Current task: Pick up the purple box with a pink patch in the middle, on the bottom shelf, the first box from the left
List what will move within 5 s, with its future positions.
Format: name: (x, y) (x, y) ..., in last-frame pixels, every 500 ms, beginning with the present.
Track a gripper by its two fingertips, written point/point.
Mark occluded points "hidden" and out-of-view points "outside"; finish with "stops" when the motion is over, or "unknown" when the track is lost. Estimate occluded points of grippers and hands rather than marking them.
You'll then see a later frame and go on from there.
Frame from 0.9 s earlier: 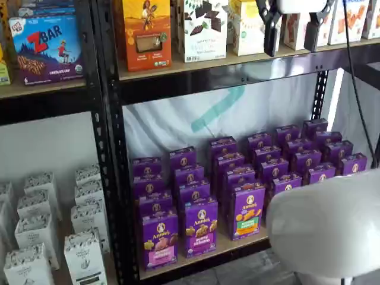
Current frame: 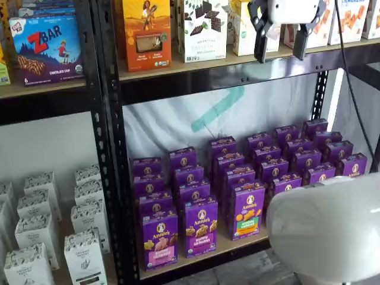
white gripper with black fingers: (261, 63)/(300, 60) (249, 91)/(286, 88) (236, 120)/(272, 116) (225, 146)/(259, 141) (217, 165)/(249, 160) (209, 181)/(241, 175) (203, 195)/(234, 188) (199, 206)/(229, 199) (193, 215)/(223, 207) (185, 223)/(215, 216) (180, 228)/(208, 220)

